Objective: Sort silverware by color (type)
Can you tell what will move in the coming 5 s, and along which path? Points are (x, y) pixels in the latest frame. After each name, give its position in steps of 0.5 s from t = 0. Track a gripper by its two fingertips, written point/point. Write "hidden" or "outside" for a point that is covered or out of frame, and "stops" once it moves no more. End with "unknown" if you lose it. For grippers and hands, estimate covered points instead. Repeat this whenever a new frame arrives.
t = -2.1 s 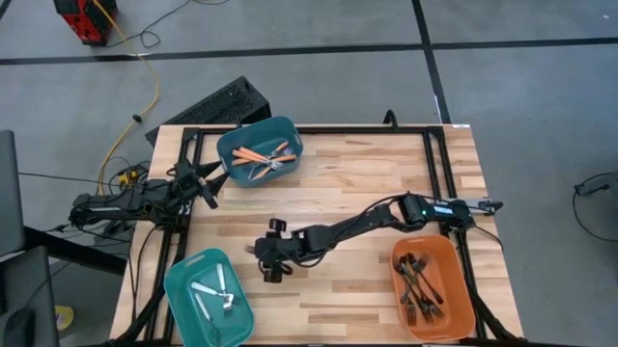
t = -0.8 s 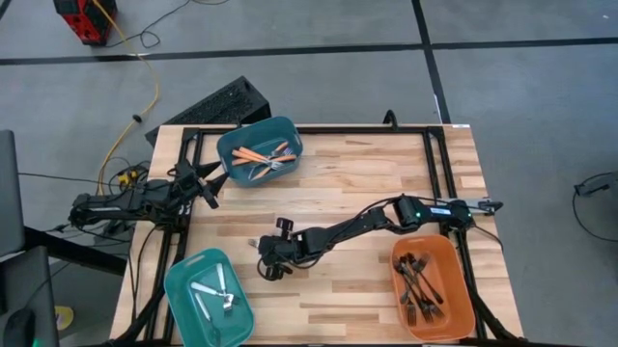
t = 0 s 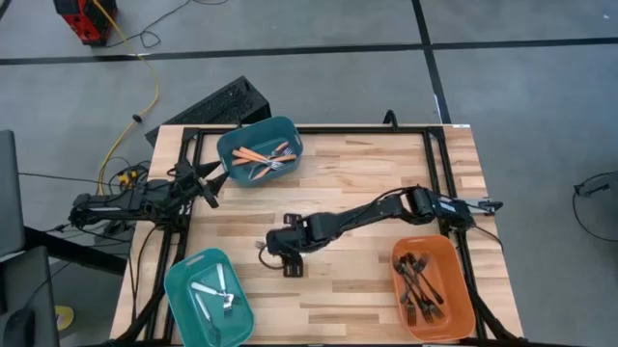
white-handled fork: (281, 249) (281, 249) (281, 249) hidden hidden hidden (254, 248) (231, 261) (211, 279) (209, 285) (212, 287)
right gripper: (287, 254)/(287, 243) (284, 252)/(284, 240) (281, 254)/(282, 242) (280, 253)/(281, 244) (280, 252)/(281, 246) (282, 248)/(283, 244) (262, 249)/(262, 245) (228, 262)/(228, 258) (207, 280)/(206, 277) (207, 287)/(206, 283) (212, 288)/(211, 285)

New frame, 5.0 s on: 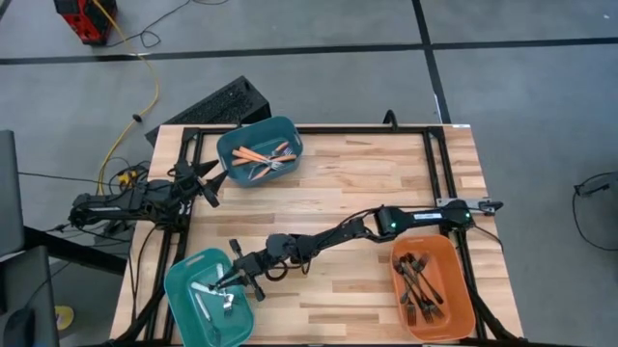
left gripper: (219, 160)/(228, 171) (218, 159)/(227, 170) (218, 159)/(227, 170) (219, 159)/(227, 170) (219, 160)/(228, 171) (221, 162)/(229, 173) (222, 164)/(230, 175) (224, 167)/(232, 177) (231, 173)/(237, 184) stops
right gripper: (212, 288)/(211, 285) (211, 286)/(210, 283) (218, 284)/(215, 278) (224, 266)/(221, 256) (231, 248)/(226, 234) (281, 223)/(279, 208) (343, 197)/(343, 182) (406, 170)/(408, 155) (397, 186)/(397, 173) (388, 196)/(388, 183) (386, 200)/(386, 187)

